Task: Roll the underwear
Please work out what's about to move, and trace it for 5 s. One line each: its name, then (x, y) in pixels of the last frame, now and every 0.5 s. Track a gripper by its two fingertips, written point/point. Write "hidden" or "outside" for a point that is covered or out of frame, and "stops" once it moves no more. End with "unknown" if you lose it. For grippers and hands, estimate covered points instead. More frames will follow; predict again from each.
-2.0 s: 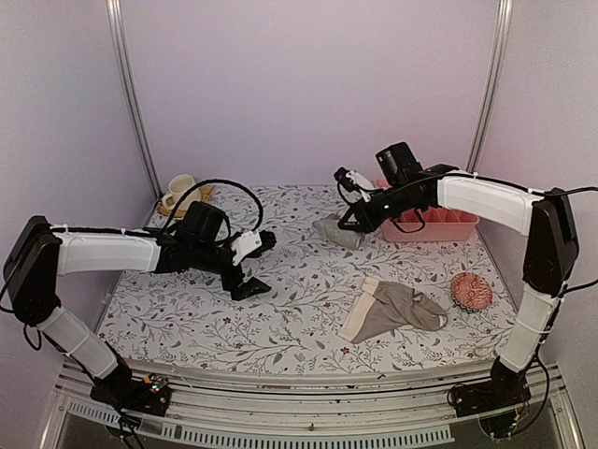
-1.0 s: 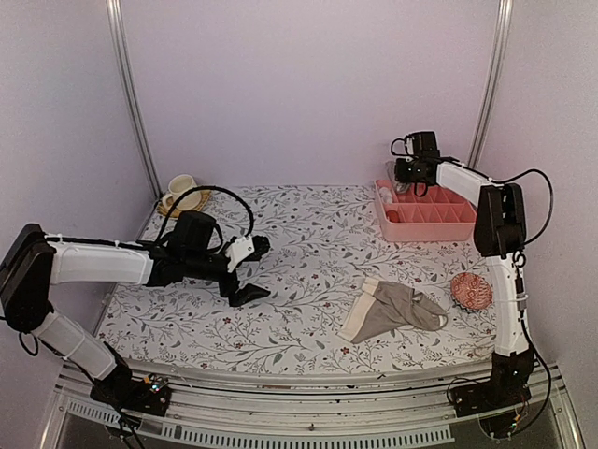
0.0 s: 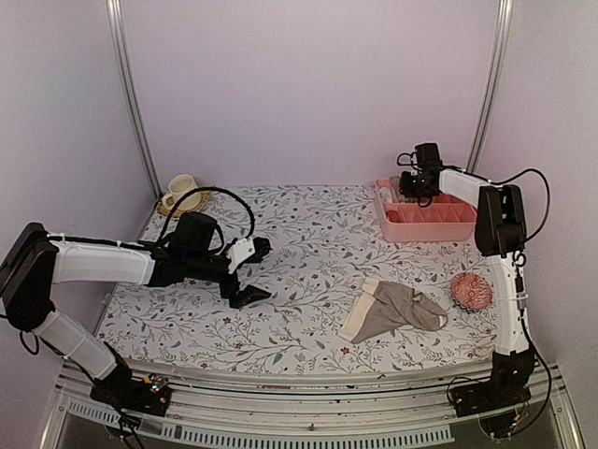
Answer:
rolled grey underwear: (402, 191) hidden hidden hidden hidden hidden (407, 204) stops
robot's left gripper: (261, 261)/(269, 295) (261, 262)/(269, 296) (261, 264)/(269, 298) (261, 266)/(269, 299) (262, 267)/(269, 300) (262, 266)/(269, 300) (262, 266)/(269, 300) (262, 266)/(269, 300) (263, 269)/(267, 305) (291, 245)/(296, 277) (356, 268)/(360, 293)
robot's right gripper: (403, 188)/(405, 188) (404, 188)/(406, 189) (402, 196)/(404, 196) (405, 200)/(407, 200) (404, 205)/(410, 206) (400, 198)/(411, 199) (389, 187)/(413, 184) (373, 216)/(403, 204) (388, 270)/(417, 260) (395, 260)/(425, 251) (406, 248)/(437, 240)

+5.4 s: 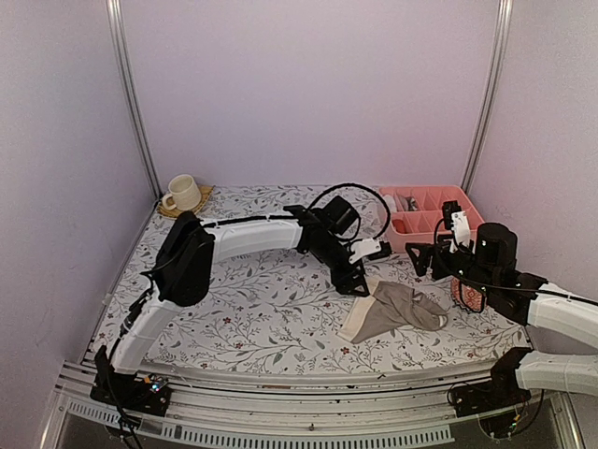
taupe underwear with cream waistband: (390, 310) (386, 304) (381, 298) (369, 292) (323, 280) (309, 228) (348, 264) (358, 289) (356, 287) (355, 287) (343, 285)
robot's left gripper: (363, 275)/(367, 296) (366, 279)/(369, 295) (371, 283)/(371, 283) (354, 228)/(354, 228) (324, 252)/(324, 252) (304, 159)/(304, 159) (363, 267)/(363, 291) (330, 229)/(340, 263) (286, 256)/(301, 279) (305, 240)/(318, 267) (290, 239)/(303, 269)
robot's right gripper: (406, 245)/(437, 238) (403, 247)/(433, 239) (401, 251)/(431, 243) (392, 259)/(420, 249) (361, 287)/(385, 260) (370, 269)/(399, 244) (405, 243)/(441, 226) (396, 251)/(431, 236) (379, 263)/(412, 246) (375, 272)/(407, 254) (374, 271)/(405, 253)

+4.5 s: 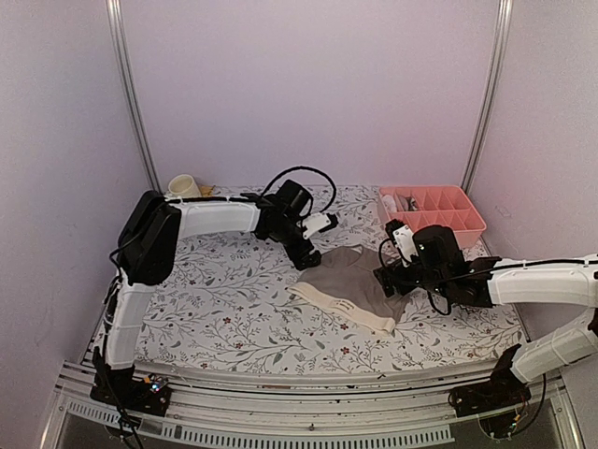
taupe underwear with cream waistband: (356, 287) (344, 284) (322, 291) (321, 291) (322, 291) (324, 291) (324, 291) (324, 291) (323, 291) (321, 292) (317, 294)
robot's left gripper: (304, 238)/(318, 265) (293, 238)/(306, 268) (266, 267)/(279, 297) (294, 230)/(307, 261) (271, 254)/(283, 286) (261, 264)/(272, 297) (267, 249)/(279, 282) (269, 266)/(278, 301) (268, 284)/(273, 319) (268, 284)/(272, 320) (252, 251)/(260, 289)
robot's right gripper: (375, 272)/(407, 254) (374, 272)/(406, 254) (368, 278)/(399, 259) (366, 282)/(397, 264) (370, 292)/(400, 272) (382, 287)/(412, 268) (380, 275)/(411, 257) (372, 299)/(402, 276) (376, 311)/(405, 285) (386, 321)/(413, 294) (367, 299)/(395, 267)

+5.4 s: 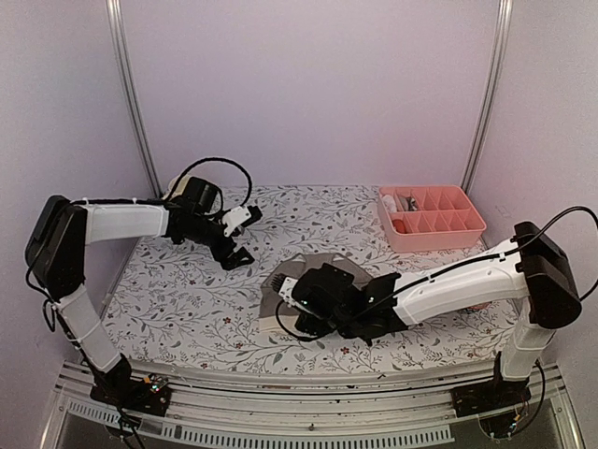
taupe underwear with cream waistband: (317, 294) (316, 291) (316, 289) (310, 285) (281, 291) (273, 293) stops
robot's left gripper: (240, 235)/(254, 262) (272, 223)/(285, 247) (305, 233)/(315, 262) (282, 227)/(295, 255) (224, 250)/(241, 273) (243, 231)/(257, 260) (281, 261)/(285, 283) (301, 275)/(303, 291) (300, 282)/(302, 295) stops
robot's right gripper: (304, 311)/(323, 272) (334, 303)/(368, 284) (350, 312)/(388, 309) (354, 307)/(391, 306) (333, 292)/(369, 288) (324, 256)/(353, 258) (321, 254)/(342, 257) (320, 257)/(338, 261) (316, 259)/(333, 262) (316, 260)/(329, 262) (321, 265)/(322, 265)

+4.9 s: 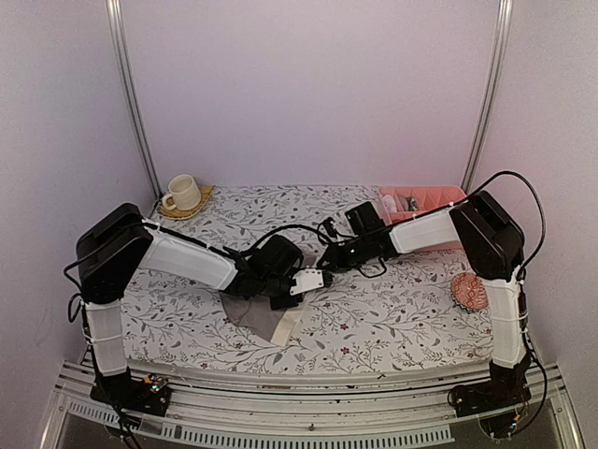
taupe underwear with cream waistband: (273, 293) (272, 291) (272, 292) (273, 293) (267, 298) (262, 302) (260, 304) (259, 306) stops
robot's left gripper: (300, 284)/(301, 297) (301, 282)/(303, 295) (301, 282)/(303, 295) (296, 274)/(300, 303) (274, 261)/(279, 299) (238, 233)/(251, 265) (259, 226)/(273, 245) (266, 249)/(279, 264) (260, 250)/(276, 266) (248, 231)/(257, 248) (253, 246)/(256, 258)
robot's right gripper: (319, 266)/(321, 266) (316, 251)/(316, 251) (305, 263)/(306, 262) (301, 269)/(302, 269) (294, 287)/(294, 287) (291, 319)/(292, 318) stops

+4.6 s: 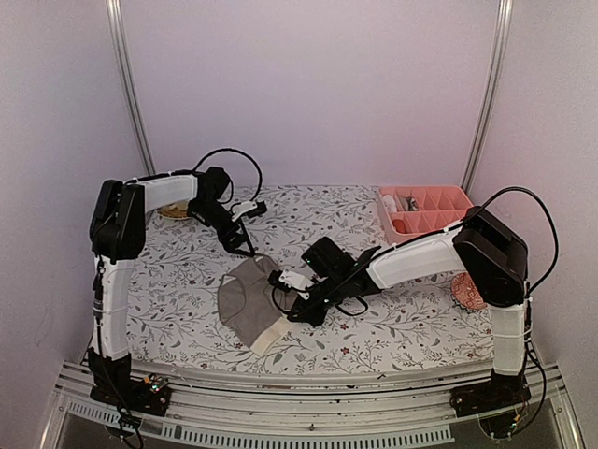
taupe underwear with cream waistband: (255, 303) (255, 303) (255, 303) (258, 300) (252, 295) (243, 292) (246, 279) (259, 260) (252, 263) (249, 267) (245, 268)
robot's left gripper: (247, 238)/(254, 255) (254, 248)/(256, 258) (255, 259)/(255, 262) (249, 255)/(249, 255) (241, 250)/(241, 250) (239, 245)/(239, 246) (239, 242)/(239, 242) (236, 230)/(236, 230) (232, 227)/(233, 227) (226, 233)/(229, 233) (220, 224)/(225, 226)
robot's right gripper: (291, 318)/(292, 317) (291, 318)/(292, 316) (292, 317)/(292, 315) (298, 311)/(299, 309) (293, 306)/(294, 304) (279, 310)/(280, 307) (286, 289)/(287, 287) (301, 227)/(302, 226) (289, 256)/(290, 254) (279, 267)/(280, 265) (279, 282)/(279, 280)

